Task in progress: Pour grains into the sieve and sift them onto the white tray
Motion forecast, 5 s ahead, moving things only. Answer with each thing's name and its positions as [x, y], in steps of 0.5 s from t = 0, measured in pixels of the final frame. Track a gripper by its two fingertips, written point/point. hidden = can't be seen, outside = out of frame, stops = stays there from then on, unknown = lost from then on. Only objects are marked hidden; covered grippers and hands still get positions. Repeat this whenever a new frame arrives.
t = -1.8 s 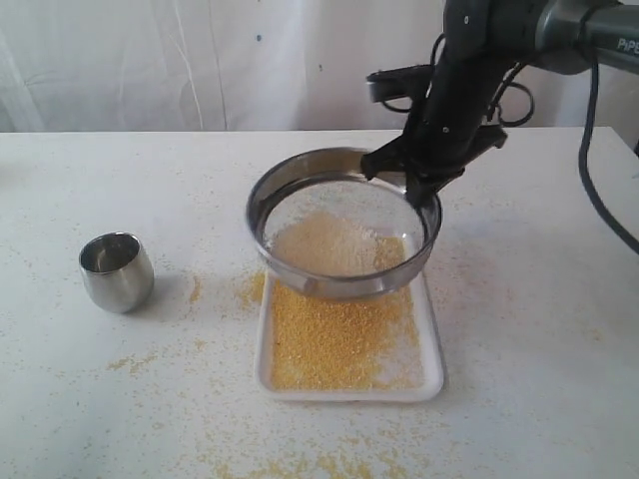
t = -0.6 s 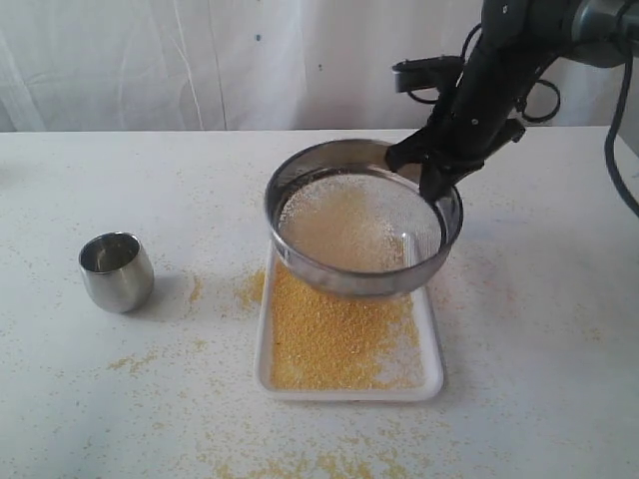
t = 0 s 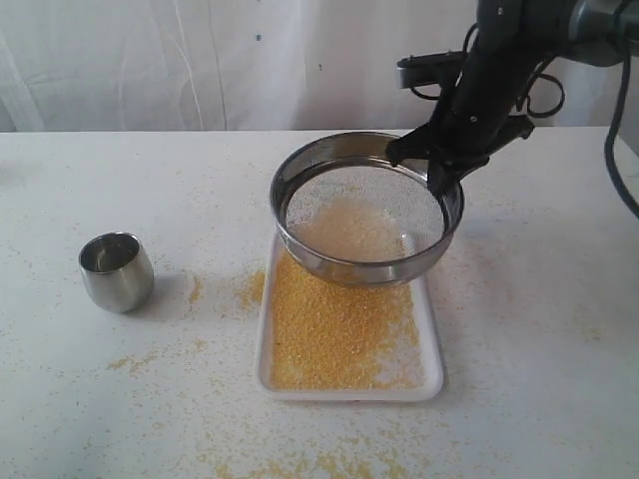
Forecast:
round metal sieve: [367, 209] [360, 237] [360, 233] [371, 215] [373, 231] [360, 228] [366, 217] [383, 219] [350, 224] [358, 226] [367, 208]
robot's right gripper: [435, 169]/[438, 169] [407, 183]/[410, 182] [430, 183]/[433, 182] [424, 176]/[427, 175] [442, 166]/[445, 165] [445, 163]/[448, 162] [409, 178]/[412, 177] [448, 164]/[451, 163] [423, 170]/[426, 169] [426, 171]/[429, 170] [443, 152]/[446, 151]

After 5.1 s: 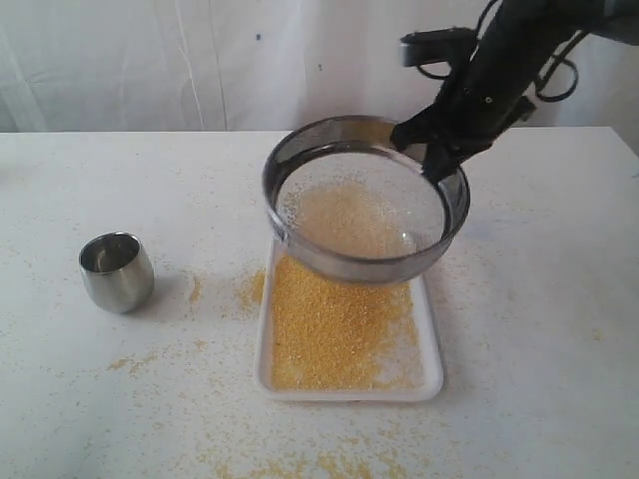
round metal sieve: [366, 200] [348, 239] [362, 199] [338, 211] [341, 229] [361, 260] [353, 273] [352, 286] stops
robot's right gripper: [439, 150]/[443, 149] [411, 172]/[413, 171] [420, 155]/[423, 155] [431, 146]/[435, 146] [408, 163]/[411, 162] [429, 204]/[432, 203] [417, 225]/[420, 224] [415, 241]/[418, 241] [398, 245]/[423, 238] [401, 148]/[430, 141] [502, 42]/[539, 35]

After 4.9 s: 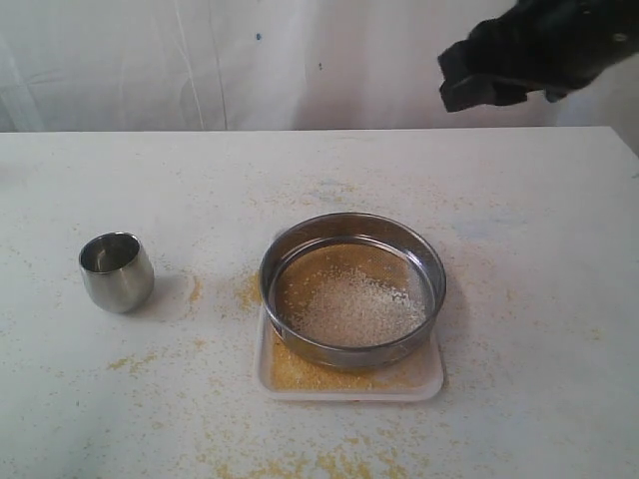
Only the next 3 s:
robot's right gripper: [466, 51]/[505, 43] outside outside outside stops

